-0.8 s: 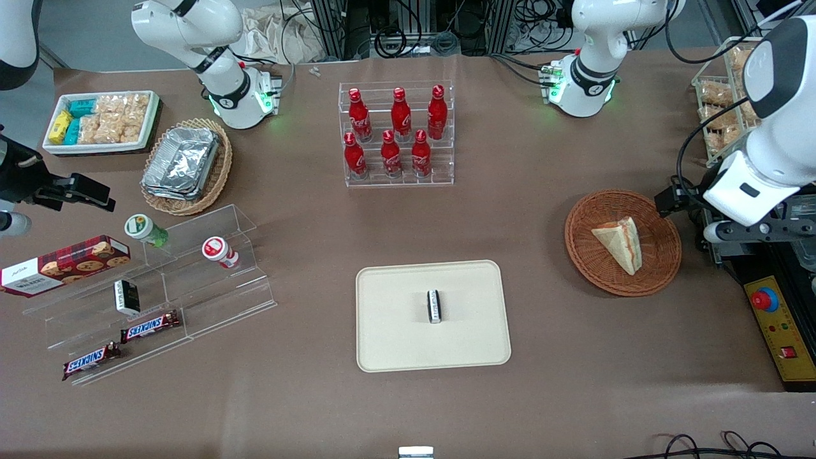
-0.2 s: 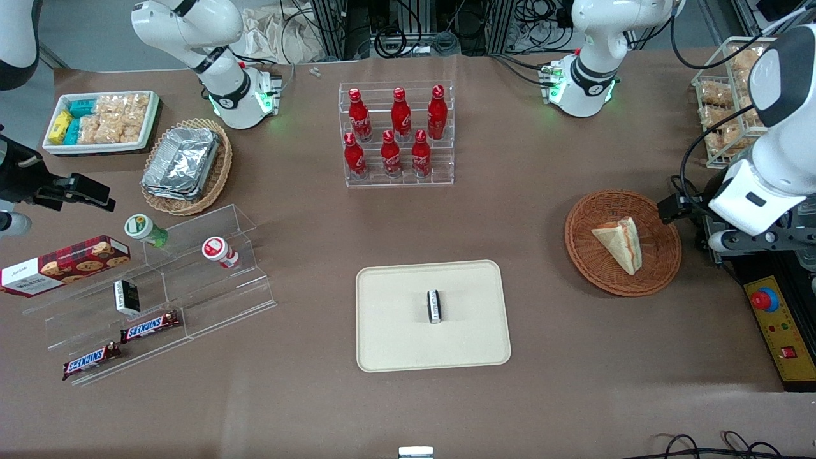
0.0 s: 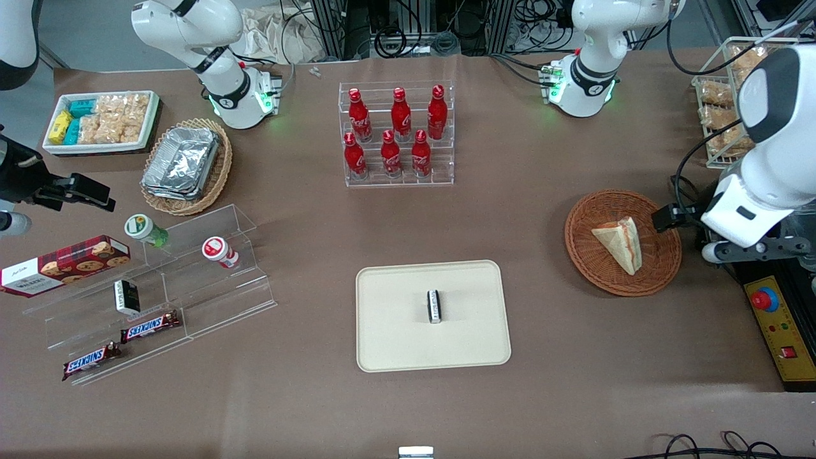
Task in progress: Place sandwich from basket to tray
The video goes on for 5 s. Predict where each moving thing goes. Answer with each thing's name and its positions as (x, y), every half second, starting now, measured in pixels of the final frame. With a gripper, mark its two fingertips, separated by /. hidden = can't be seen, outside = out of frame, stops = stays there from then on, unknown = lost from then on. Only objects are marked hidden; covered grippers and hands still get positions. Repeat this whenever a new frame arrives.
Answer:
wrapped triangular sandwich: (621, 244) (621, 244) (621, 244) (621, 244) (621, 244) (621, 244) (621, 245) (625, 246) (651, 243) (652, 248) (560, 277)
gripper: (657, 231)/(705, 226) (631, 251)/(665, 231) (613, 244)/(640, 222) (625, 241)/(649, 217) (622, 243)/(645, 219) (615, 246)/(636, 223) (611, 243)/(627, 225) (616, 241)/(622, 234) (643, 234)/(649, 229) (663, 228)/(672, 224) (549, 264)/(558, 263)

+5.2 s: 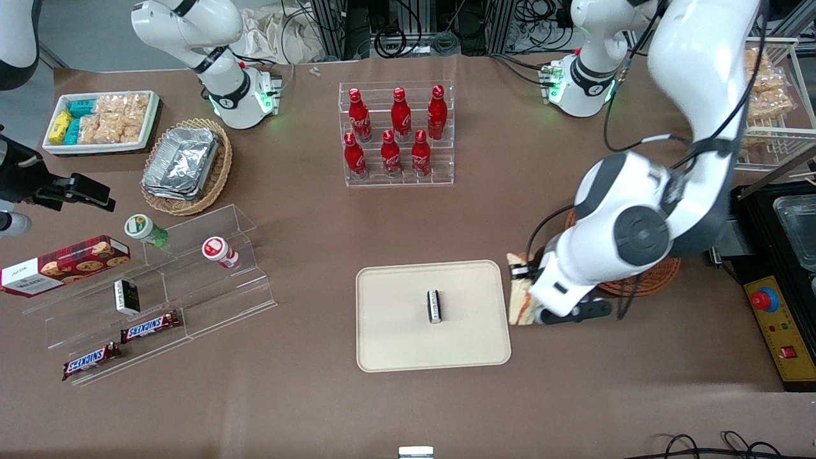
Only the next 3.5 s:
wrapped triangular sandwich: (523, 288) (496, 312) (486, 319) stops
gripper: (522, 277)/(531, 276) (493, 306)/(501, 304) (484, 311)/(491, 309) (478, 309)/(491, 306) (477, 308)/(512, 299) (549, 304)/(591, 290) (644, 247)/(691, 244) (684, 217)/(732, 218)

